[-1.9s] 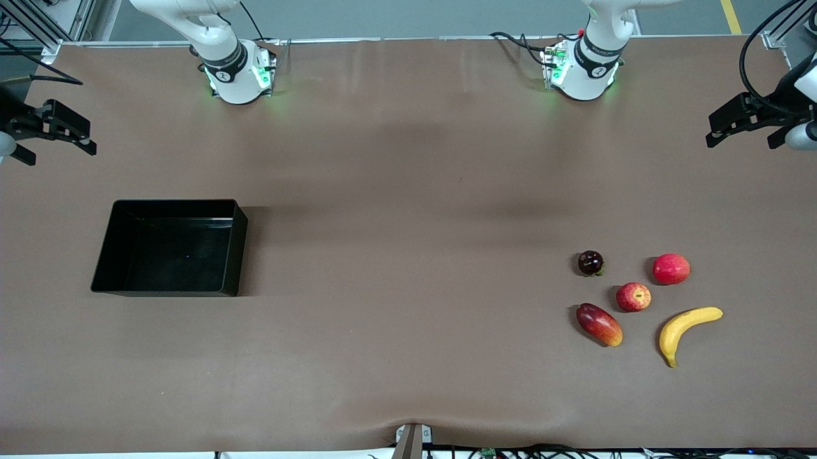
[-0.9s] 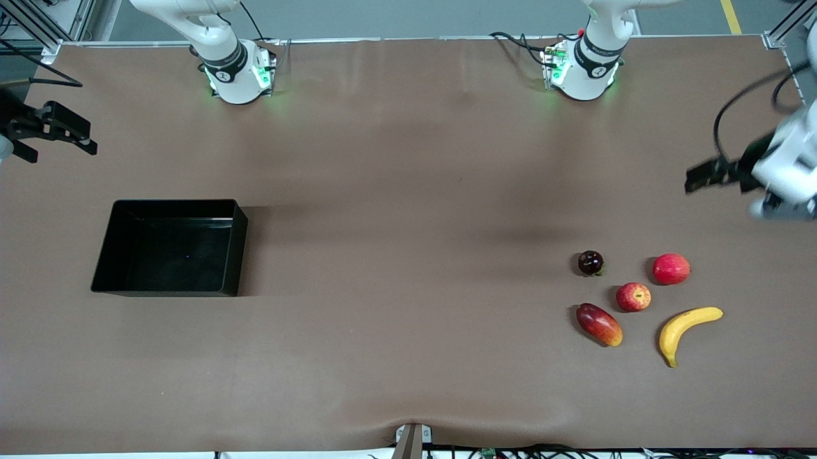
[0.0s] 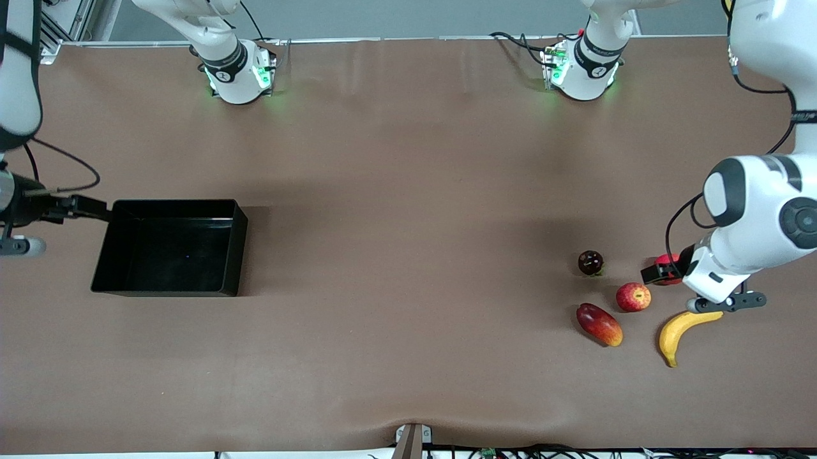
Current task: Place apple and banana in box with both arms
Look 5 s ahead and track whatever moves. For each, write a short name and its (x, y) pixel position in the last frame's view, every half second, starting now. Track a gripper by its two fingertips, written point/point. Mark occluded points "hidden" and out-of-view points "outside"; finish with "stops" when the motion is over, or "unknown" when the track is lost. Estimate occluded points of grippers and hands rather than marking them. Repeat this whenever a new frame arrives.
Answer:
black box: (170, 247) (170, 247) (170, 247) (174, 245) (194, 241) (244, 236) (323, 230) (402, 224) (420, 225) (424, 228) (426, 229)
red-yellow apple: (633, 297) (633, 297) (633, 297) (634, 297) (645, 293) (654, 287) (648, 282) (642, 276) hidden hidden hidden
robot's left gripper: (646, 280)/(684, 275) (634, 292)/(670, 288) (624, 299)/(659, 295) (624, 300)/(649, 298) (630, 303)/(656, 301) (651, 283)/(679, 281) (653, 282)/(681, 280) (635, 281)/(664, 279) (590, 269)/(618, 265) (513, 246)/(540, 243) (461, 224)/(487, 222)
robot's right gripper: (64, 219)/(109, 216) (67, 252)/(107, 252) (77, 271)/(112, 268) (107, 263)/(118, 262) (118, 251)/(119, 251) (183, 252)/(184, 251) (274, 241)/(276, 241) (340, 235)/(342, 235) (364, 237)/(368, 237) (327, 235)/(356, 236) (189, 220)/(230, 230)

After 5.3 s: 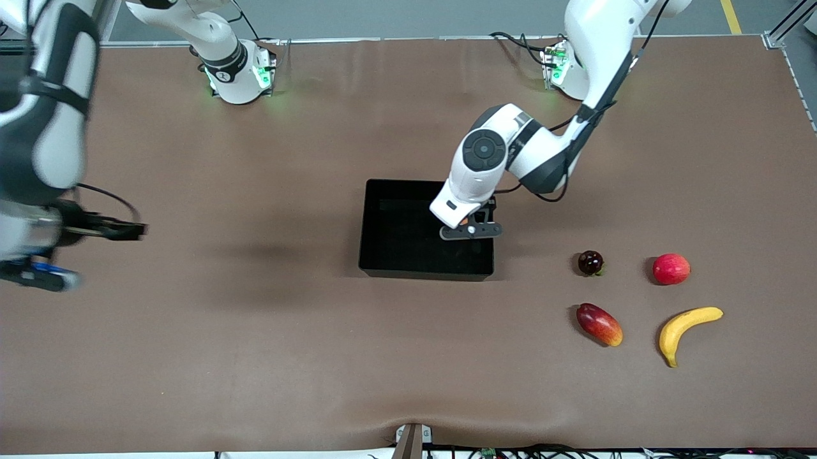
yellow banana: (684, 331) (684, 331) (684, 331) (684, 331) (684, 331) (684, 331) (684, 331) (684, 331) (683, 331) (687, 333) (702, 339)
robot's left gripper: (445, 217)/(470, 216) (449, 217)/(472, 215) (447, 219)/(470, 217) (442, 218)/(468, 216) (455, 234)/(492, 227) (555, 264)/(597, 256) (655, 287)/(697, 290) (665, 311)/(703, 325) (658, 314)/(693, 330) (673, 326)/(687, 334) (698, 337)/(713, 346)
robot's right gripper: (97, 217)/(141, 228) (28, 183)/(70, 194) (40, 175)/(88, 181) (43, 178)/(94, 181) (33, 177)/(84, 182) (43, 164)/(95, 169) (41, 155)/(91, 161) (45, 155)/(95, 160) (39, 157)/(90, 163) stops

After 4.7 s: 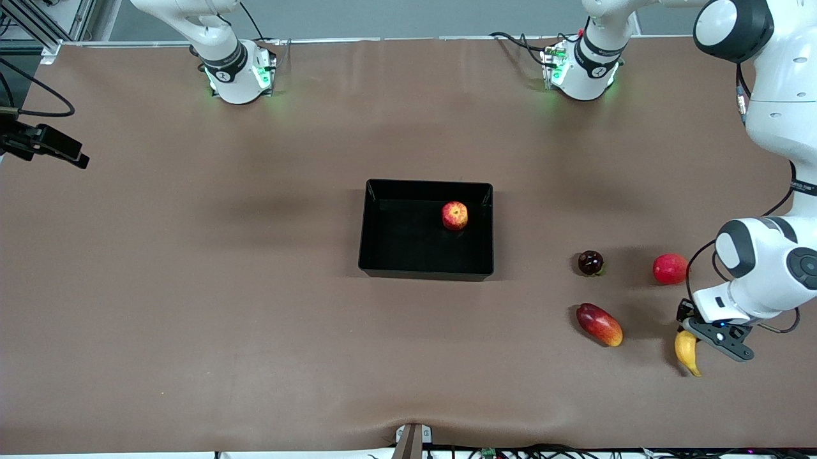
yellow banana: (694, 337) (709, 341) (661, 310) (577, 280) (493, 249) (432, 233) (406, 237) (406, 236) (406, 236) hidden hidden
robot's left gripper: (682, 330)/(696, 339) (701, 336)/(717, 346) (644, 307)/(660, 314) (548, 270)/(564, 272) (449, 225)/(464, 225) (405, 226)/(420, 227) (388, 233)/(401, 234) (392, 235)/(404, 236) (390, 238)/(409, 240) (399, 261)/(436, 262) (533, 279)/(580, 271)

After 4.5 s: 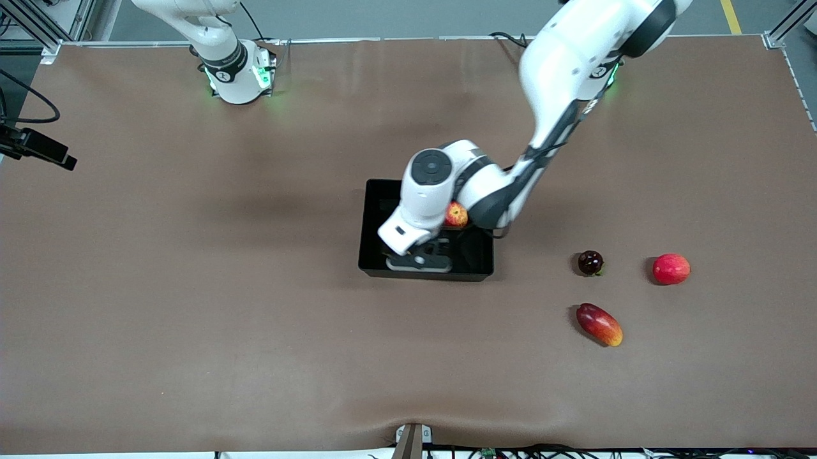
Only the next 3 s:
robot's left gripper: (394, 258)/(430, 260) (523, 280)/(569, 272) (632, 254)/(683, 245) (689, 214)/(741, 205) (699, 164)/(748, 157) (675, 152)/(726, 148) (682, 139)/(735, 136)

